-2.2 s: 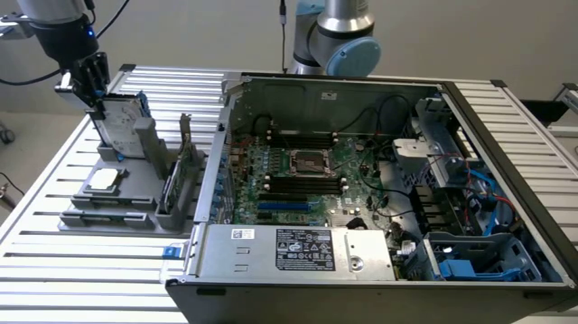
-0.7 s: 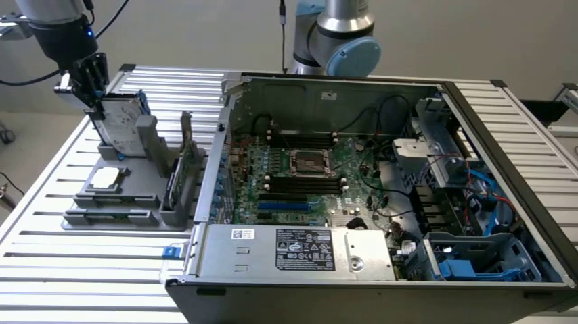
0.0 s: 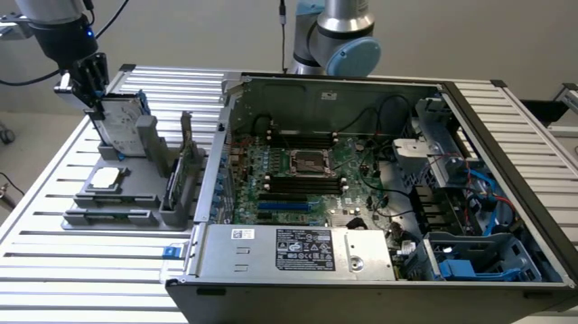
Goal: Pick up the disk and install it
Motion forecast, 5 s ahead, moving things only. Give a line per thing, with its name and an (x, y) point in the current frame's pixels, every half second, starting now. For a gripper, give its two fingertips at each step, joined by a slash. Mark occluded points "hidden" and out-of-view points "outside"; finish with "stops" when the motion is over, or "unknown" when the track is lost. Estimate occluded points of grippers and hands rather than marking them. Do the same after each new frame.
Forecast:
hard disk in blue caddy: (125, 125) (125, 125) (123, 122) (120, 114) (117, 107) (114, 99) (110, 91) (106, 84) (102, 75) (107, 68) (115, 62)
gripper: (106, 113)/(102, 120) (106, 113)/(102, 120) (106, 112)/(101, 120) (103, 107)/(98, 114) (98, 97)/(93, 105) (93, 87)/(88, 94) (88, 78)/(83, 85) (85, 72)/(80, 79) (80, 60)/(74, 67) (82, 52)/(76, 59) (90, 48)/(84, 54)

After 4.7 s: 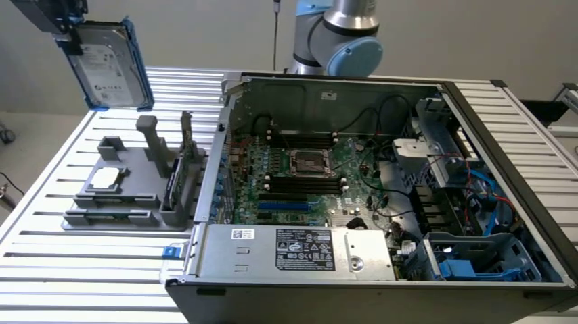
hard disk in blue caddy: (109, 65) (119, 60) (129, 54) (139, 50) (150, 46) (161, 42) (169, 40) (175, 40) (184, 40) (194, 41) (206, 42)
gripper: (84, 50)/(78, 57) (94, 45)/(89, 52) (104, 40)/(98, 46) (114, 33)/(109, 40) (125, 26)/(120, 33) (136, 20)/(131, 26) (143, 16)/(138, 23) (148, 15)/(144, 22) (155, 15)/(151, 22) (167, 15)/(163, 23) (180, 16)/(176, 23)

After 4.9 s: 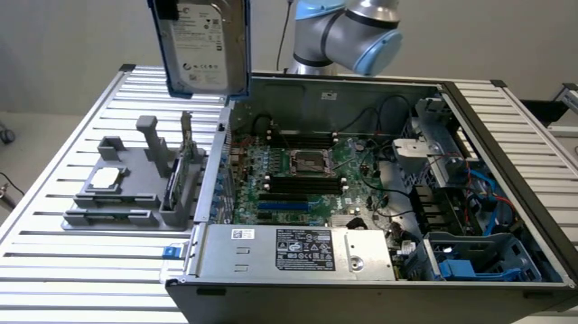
hard disk in blue caddy: (203, 41) (218, 43) (234, 44) (250, 45) (267, 47) (284, 48) (301, 52) (313, 58) (328, 63) (350, 67) (376, 71)
gripper: (177, 16)/(173, 23) (191, 16)/(188, 24) (206, 16)/(204, 24) (223, 16)/(221, 25) (239, 18)/(238, 26) (256, 19)/(256, 28) (274, 21)/(275, 30) (281, 27)/(283, 37) (296, 33)/(298, 44) (317, 39)/(321, 51) (342, 45)/(348, 57)

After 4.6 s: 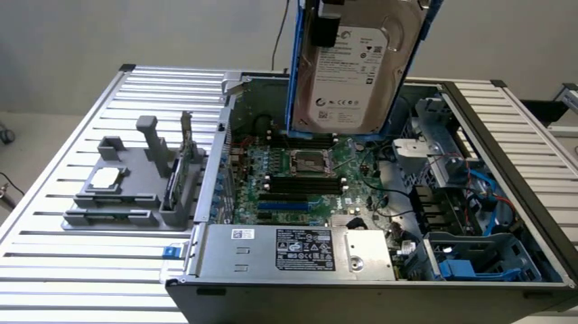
hard disk in blue caddy: (354, 67) (381, 71) (408, 75) (434, 80) (458, 86) (483, 93) (502, 102) (523, 116) (543, 131) (556, 147) (562, 162)
gripper: (322, 41)/(326, 52) (348, 46)/(353, 59) (374, 52)/(382, 65) (401, 58)/(410, 71) (428, 64)/(440, 78) (454, 71)/(467, 86) (473, 82)/(488, 98) (494, 93)/(511, 110) (516, 106)/(534, 124) (529, 125)/(548, 144) (540, 140)/(560, 160)

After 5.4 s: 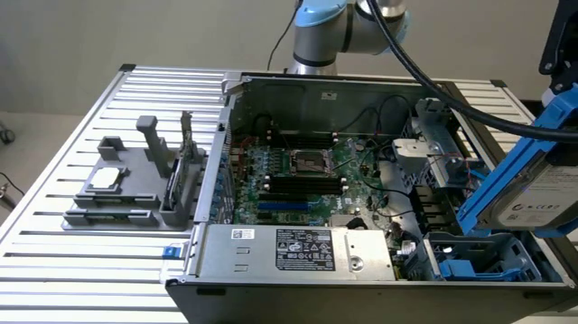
hard disk in blue caddy: (567, 175) (558, 180) (547, 184) (536, 188) (528, 194) (522, 198) (518, 200) stops
gripper: (538, 147)/(557, 167) (530, 154)/(549, 175) (522, 159)/(538, 179) (513, 163)/(528, 182) (509, 168)/(523, 188) (504, 174)/(518, 193) stops

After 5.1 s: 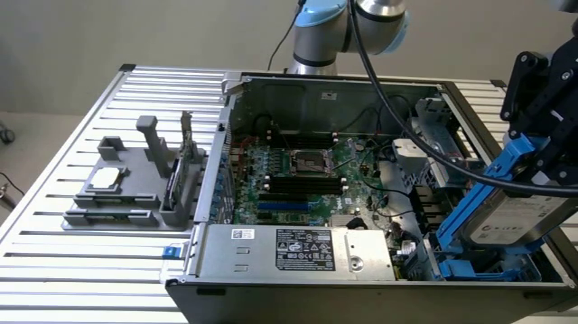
hard disk in blue caddy: (517, 202) (516, 203) (514, 205) (512, 207) (509, 208) (508, 209) (506, 209) (504, 210) stops
gripper: (501, 178)/(514, 197) (499, 180)/(512, 199) (497, 182)/(510, 200) (496, 183)/(509, 202) (494, 185)/(506, 203) (491, 186)/(504, 204) (490, 186)/(502, 205) (489, 186)/(501, 205) stops

